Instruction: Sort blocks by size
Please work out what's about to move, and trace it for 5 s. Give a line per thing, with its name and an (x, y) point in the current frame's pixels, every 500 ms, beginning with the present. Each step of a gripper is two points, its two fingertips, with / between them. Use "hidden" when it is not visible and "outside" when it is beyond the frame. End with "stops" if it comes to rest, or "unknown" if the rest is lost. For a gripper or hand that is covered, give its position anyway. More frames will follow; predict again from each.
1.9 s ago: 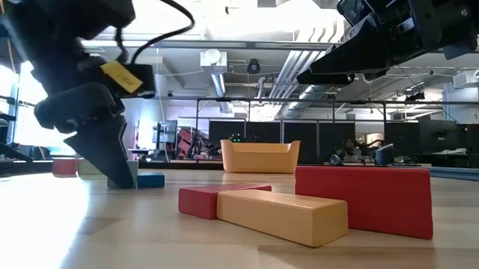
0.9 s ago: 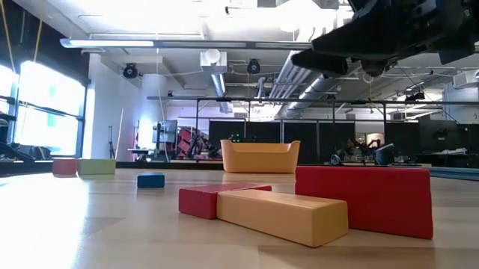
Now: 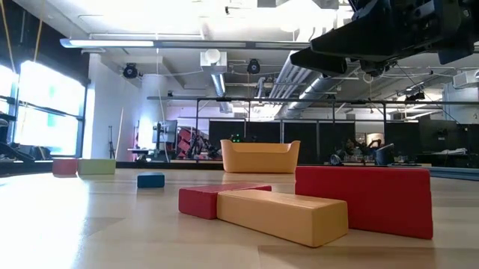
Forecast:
yellow-green block: (97, 167) (97, 167) (97, 167) (97, 167) (97, 167) (97, 167) (129, 161) (210, 43) (233, 22) (266, 8) (294, 7)
robot's left gripper: outside (47, 26)/(53, 9) (107, 98)/(114, 82) (137, 129)/(150, 123) (121, 146)/(136, 146) (97, 152)/(108, 156) (113, 171)/(117, 171) (218, 56)/(219, 49) (242, 9)/(243, 1) (259, 4)/outside (254, 27)/(262, 14)
robot's right gripper: (312, 49)/(293, 61) (311, 49)/(292, 62) (309, 47)/(291, 59) (295, 81)/(290, 85) (304, 89)/(296, 92) (302, 89)/(295, 94) (296, 65)/(289, 76) (273, 58)/(268, 75) outside/(242, 1) outside outside

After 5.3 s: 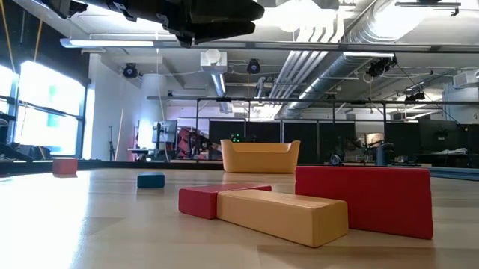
robot's left gripper: (254, 27)/(262, 15) (254, 28)/(262, 15) (254, 28)/(262, 16) (254, 28)/(262, 15) (255, 22)/(264, 8) (254, 5)/outside outside (148, 17)/outside (166, 39)/(171, 20) (223, 76)/(235, 71) (269, 24)/outside
robot's right gripper: outside outside outside outside outside (369, 59)/(339, 82) (335, 24)/(314, 46) (358, 42)/(327, 61) (409, 81)/(344, 107) (397, 44)/(355, 84) (451, 93)/(391, 116)

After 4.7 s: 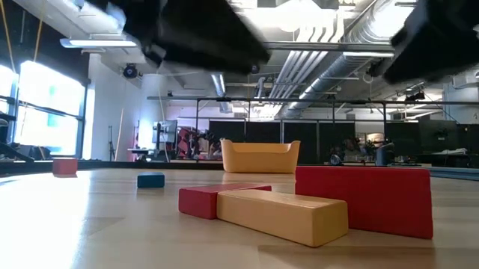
robot's left gripper: (246, 71)/(261, 61) (270, 9)/outside (263, 1)/outside stops
robot's right gripper: (446, 27)/(385, 78) (408, 74)/(368, 103) (373, 160)/(353, 166) (383, 199)/(368, 189) (379, 201)/(369, 193) outside outside outside outside outside outside

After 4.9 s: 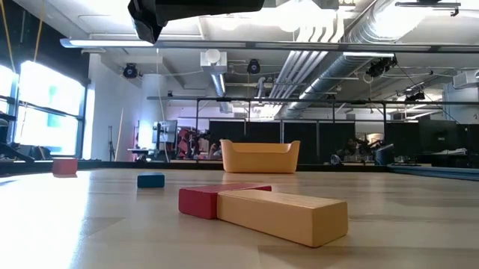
flat red block: (224, 200) (224, 200) (224, 200) (225, 198) (227, 196) (234, 191) (237, 191) (246, 191) (251, 185) (239, 154) (228, 123)
robot's left gripper: (262, 1)/outside (264, 4)/outside (258, 23)/outside (210, 117)/(232, 94) (223, 199)/(250, 186) (204, 165)/(224, 161) (203, 173)/(220, 181) (226, 193)/(247, 198) (229, 191)/(237, 199) (204, 185)/(202, 192) (205, 120)/(205, 121)
robot's right gripper: outside outside (417, 4)/(389, 33) (345, 81)/(335, 94) (348, 87)/(336, 96) (350, 94)/(338, 101) (352, 91)/(340, 100) (352, 91)/(340, 100) (335, 154)/(319, 148) (277, 154)/(263, 150) (224, 105)/(220, 107)

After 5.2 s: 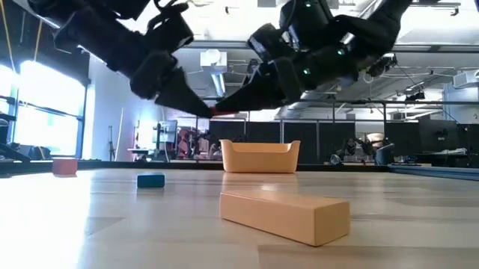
flat red block: (223, 111) (242, 118) (262, 125) hidden hidden hidden hidden hidden hidden hidden hidden
small blue block: (150, 180) (150, 180) (150, 180) (150, 180) (150, 180) (150, 180) (150, 180) (150, 180) (147, 178) (164, 177) (183, 177)
robot's left gripper: (209, 114)/(209, 115) (209, 114)/(211, 114) (195, 125)/(205, 122) (199, 120)/(209, 116) (199, 120)/(209, 115) (198, 97)/(206, 91) (167, 113)/(162, 107) (166, 153)/(163, 156) (194, 151)/(200, 154) (135, 166)/(118, 172) (203, 150)/(204, 151)
robot's right gripper: (219, 109)/(217, 109) (222, 119)/(220, 118) (283, 124)/(285, 119) (255, 145)/(257, 143) (250, 148)/(255, 145) (265, 120)/(269, 118) (287, 113)/(277, 113) (279, 100)/(272, 101) stops

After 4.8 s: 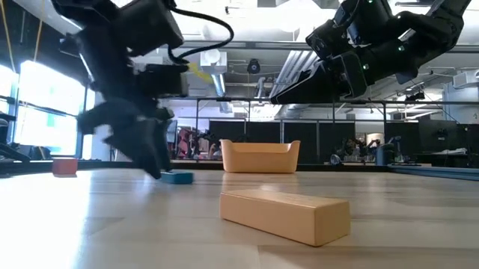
small blue block: (175, 177) (194, 176) (215, 176) (228, 176) (236, 176) (244, 163) (251, 148) (261, 138) (273, 130) (284, 123) hidden
robot's left gripper: (167, 170)/(156, 176) (205, 154)/(200, 156) (217, 176)/(211, 183) (238, 158)/(238, 159) (236, 184)/(233, 189) (233, 189)/(234, 191) (246, 149)/(248, 151) (261, 128)/(265, 129) (259, 133)/(262, 134) (233, 159)/(238, 165) (226, 164)/(234, 167)
robot's right gripper: (278, 101)/(272, 102) (278, 101)/(272, 102) (279, 102)/(272, 103) (279, 102)/(273, 104) (281, 108)/(274, 108) (286, 132)/(275, 131) (273, 143)/(265, 141) (274, 137)/(262, 136) (267, 137)/(261, 135) (294, 138)/(292, 135) (283, 129)/(286, 128)

